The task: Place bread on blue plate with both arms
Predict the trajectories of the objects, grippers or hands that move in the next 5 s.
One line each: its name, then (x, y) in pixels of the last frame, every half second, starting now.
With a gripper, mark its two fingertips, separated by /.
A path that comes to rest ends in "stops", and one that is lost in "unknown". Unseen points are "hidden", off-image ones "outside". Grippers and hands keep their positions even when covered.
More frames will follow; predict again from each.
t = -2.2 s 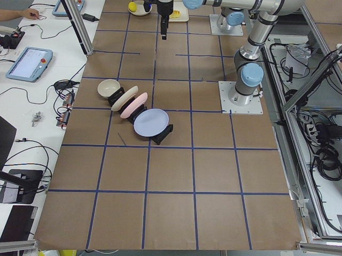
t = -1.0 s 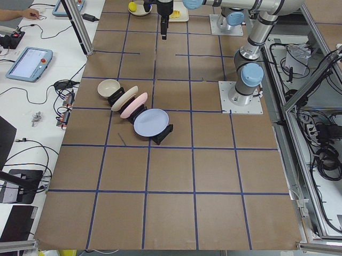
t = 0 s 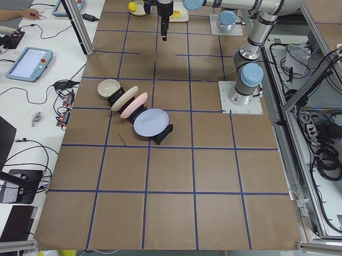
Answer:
blue plate: (151, 123) (151, 123) (151, 123) (151, 123) (151, 123) (151, 123) (151, 123) (151, 123) (152, 122) (153, 122) (161, 111)
robot's left gripper: (165, 41)/(166, 30) (163, 56)/(165, 45) (162, 88)/(164, 73) (155, 117)/(159, 101) (149, 136)/(154, 120) (144, 141)/(149, 126) (144, 142)/(148, 127) (146, 140)/(149, 131) (148, 137)/(148, 135) (147, 134)/(147, 133) (153, 126)/(153, 125)
robot's right gripper: outside (170, 2)/outside (168, 9)/(168, 4) (167, 14)/(166, 9) (169, 17)/(168, 12) (170, 17)/(169, 12) (171, 17)/(170, 13) (174, 16)/(173, 14) (171, 11)/(171, 10) outside outside

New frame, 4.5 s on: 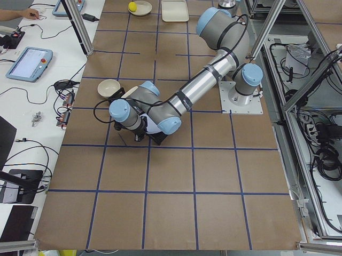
blue plate: (153, 122) (161, 111) (170, 100) (178, 91) hidden hidden (152, 50) (152, 52) stops
robot's left gripper: (147, 134)/(147, 132) (153, 126)/(153, 125) (164, 115)/(164, 113) (170, 94)/(170, 93) (161, 71)/(162, 70) (153, 60)/(153, 60) (150, 57)/(150, 56) (148, 59)/(149, 53) (148, 59)/(149, 47) (153, 56)/(154, 45) (156, 51)/(157, 40)
robot's right gripper: outside outside outside outside outside outside outside outside outside (154, 26)/(154, 25) (153, 43)/(153, 42)

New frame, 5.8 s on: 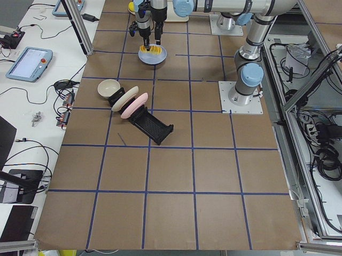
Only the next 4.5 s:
robot's right gripper: (149, 51)/(149, 50) (149, 53)/(149, 47) (147, 50)/(148, 41) (138, 31)/(138, 23) (127, 1)/outside outside outside outside outside outside

